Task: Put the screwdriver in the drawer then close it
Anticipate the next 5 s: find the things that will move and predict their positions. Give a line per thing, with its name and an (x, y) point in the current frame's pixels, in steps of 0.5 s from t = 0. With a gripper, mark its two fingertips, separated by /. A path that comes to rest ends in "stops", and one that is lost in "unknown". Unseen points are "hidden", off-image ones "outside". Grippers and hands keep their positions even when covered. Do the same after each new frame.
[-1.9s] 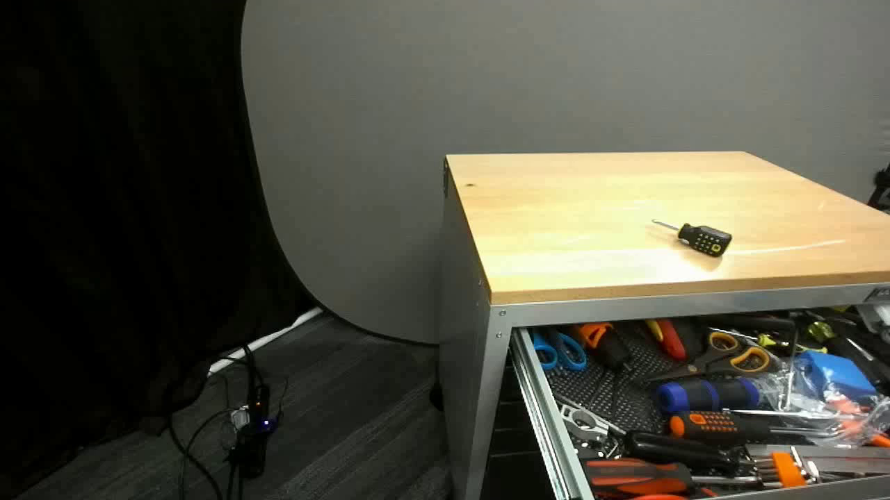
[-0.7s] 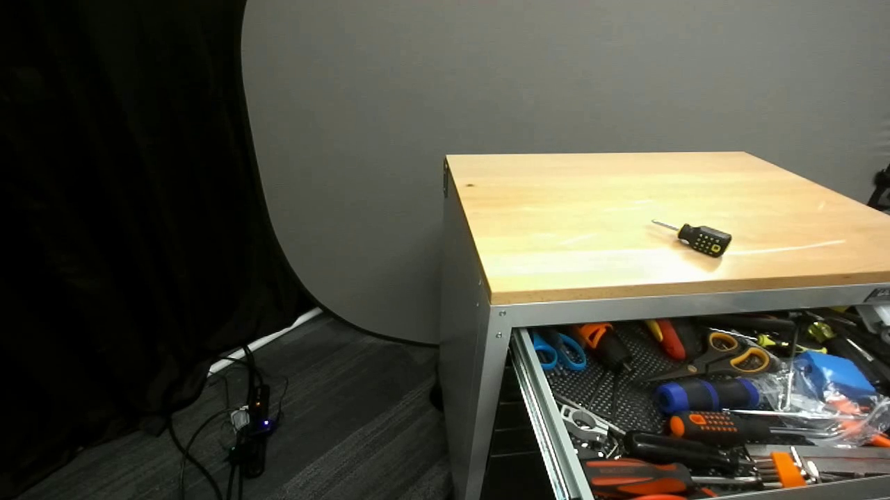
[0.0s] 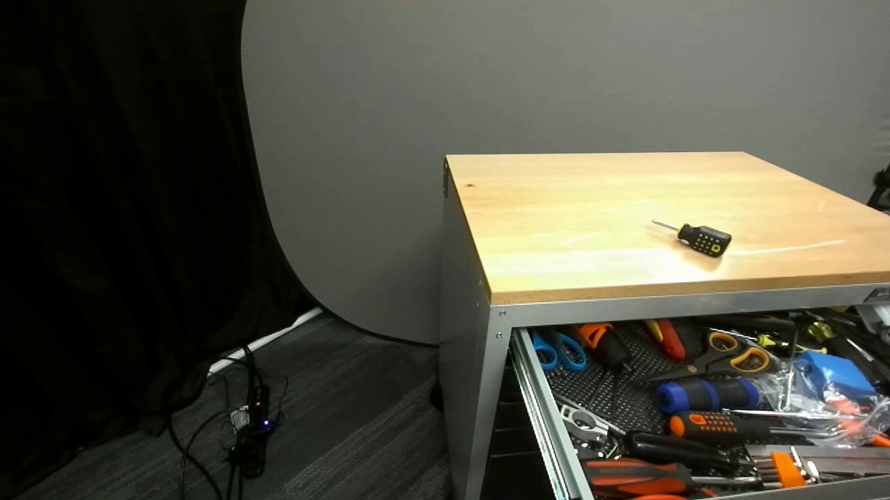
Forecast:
gripper: outside outside outside outside outside outside outside outside outside/(831, 262) (883, 192)/(814, 201) (736, 247)/(678, 257)

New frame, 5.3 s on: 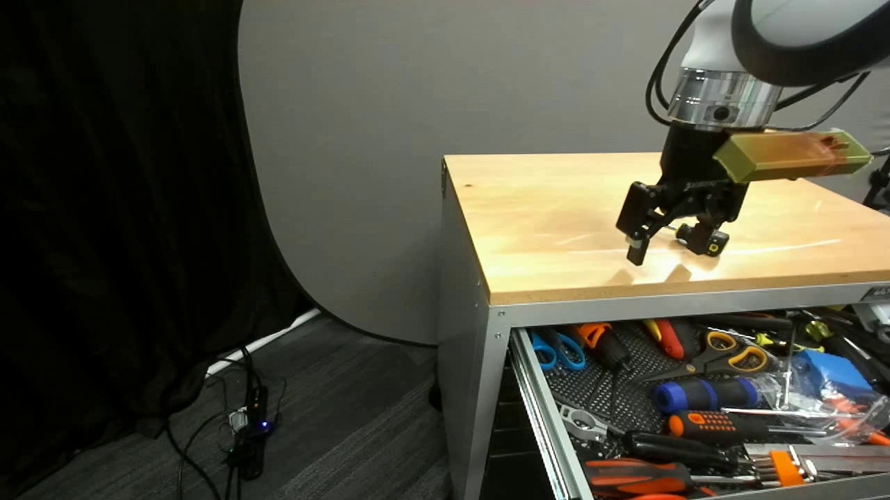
stubby black and yellow screwdriver: (698, 239) (698, 239) (697, 239) (691, 239) (704, 243) (777, 267) (849, 337) (800, 396) (788, 409) stops
gripper: (695, 252)/(639, 263) (708, 217)/(650, 230) (719, 211)/(659, 225) (697, 229)/(662, 237) (693, 237)/(676, 241) (768, 256)/(750, 260) (838, 328)/(816, 333) (828, 359)/(776, 369) outside/(828, 426) outside outside

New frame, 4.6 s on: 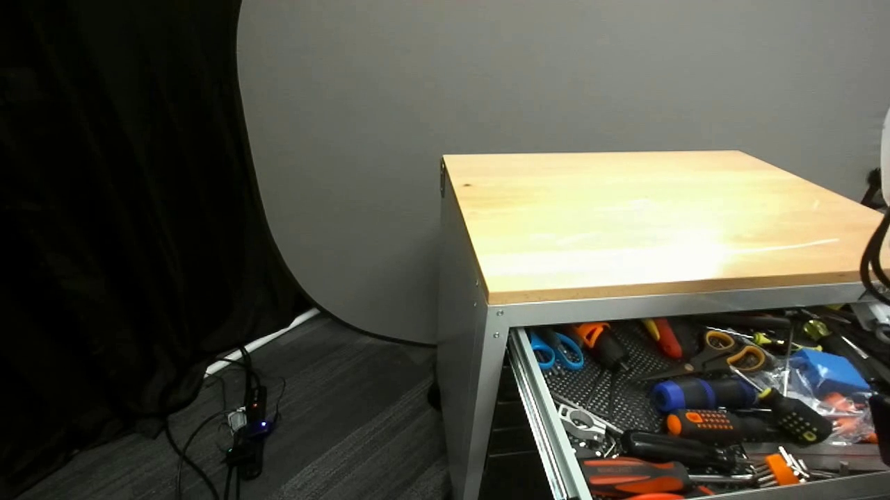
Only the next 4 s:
stubby black and yellow screwdriver: (788, 410) (788, 409) (775, 397) (736, 358) (711, 334) hidden hidden hidden hidden
metal tool drawer: (726, 411) (726, 411) (720, 404) (703, 382) (694, 362) (689, 353) stops
gripper: outside outside outside (842, 442)/(838, 441) (779, 385)/(775, 383) (736, 354)/(732, 352) (700, 342)/(697, 341) (695, 361)/(677, 359) (806, 343)/(731, 354)

